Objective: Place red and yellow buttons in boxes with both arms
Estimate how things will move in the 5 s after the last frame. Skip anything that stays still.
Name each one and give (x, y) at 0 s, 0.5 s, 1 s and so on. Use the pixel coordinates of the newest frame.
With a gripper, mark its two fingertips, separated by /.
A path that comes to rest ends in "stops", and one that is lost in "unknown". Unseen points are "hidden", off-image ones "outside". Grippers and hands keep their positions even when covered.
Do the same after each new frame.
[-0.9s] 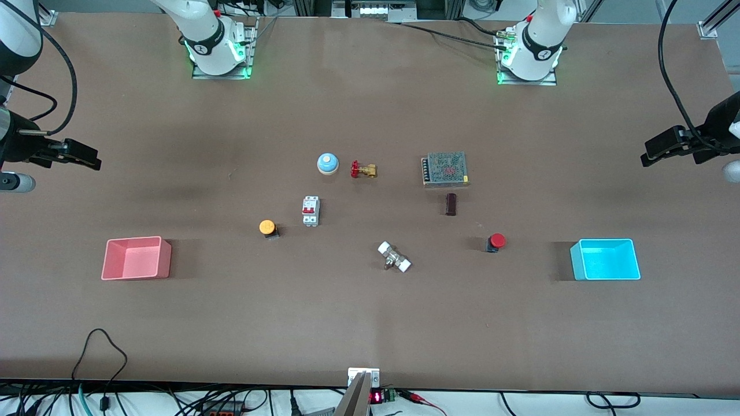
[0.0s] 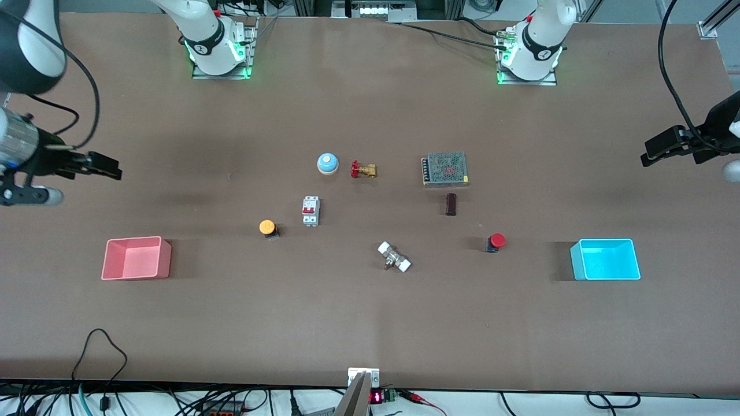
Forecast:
yellow push button: (269, 229) (269, 229) (269, 229) (269, 229) (269, 229) (269, 229) (268, 229) (240, 237) (162, 245) (137, 247) (135, 250)
red push button: (495, 243) (495, 243) (495, 243) (495, 243) (495, 243) (495, 243) (495, 243) (495, 243) (505, 246) (538, 257) (582, 261)
robot's left gripper: (643, 162)/(692, 160) (622, 180)/(667, 178) (611, 204)/(653, 202) (584, 223)/(623, 222) (523, 242)/(559, 241) (492, 251)/(524, 246) (483, 244)/(511, 240) (488, 243)/(503, 241) (498, 246)/(512, 244) (532, 258)/(547, 255) (579, 260)/(594, 258)
robot's right gripper: (75, 175)/(118, 176) (143, 207)/(183, 203) (210, 228)/(245, 223) (246, 240)/(279, 234) (253, 237)/(285, 231) (253, 231)/(283, 225) (261, 230)/(274, 228) (231, 242)/(245, 241) (153, 243)/(168, 246) (128, 245)/(143, 247) (123, 247)/(137, 249)

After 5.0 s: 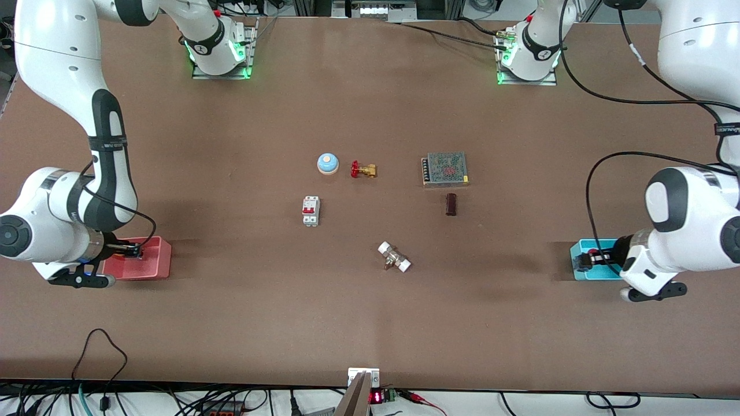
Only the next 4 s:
red push button: (585, 261) (607, 256) stops
robot's left gripper: (582, 260)/(596, 258) (608, 255)/(623, 255) (605, 253)/(619, 253) (596, 256)/(612, 255) (597, 267)/(623, 266) (590, 270)/(622, 270) (600, 246)/(641, 246) (625, 204)/(671, 203) (635, 180)/(684, 180)
robot's right gripper: (123, 248)/(138, 249) (133, 253)/(147, 254) (130, 252)/(149, 254) (113, 256)/(146, 259) (98, 242)/(134, 244) (68, 192)/(108, 191) (47, 180)/(89, 180) (31, 160)/(78, 159) (33, 145)/(79, 146)

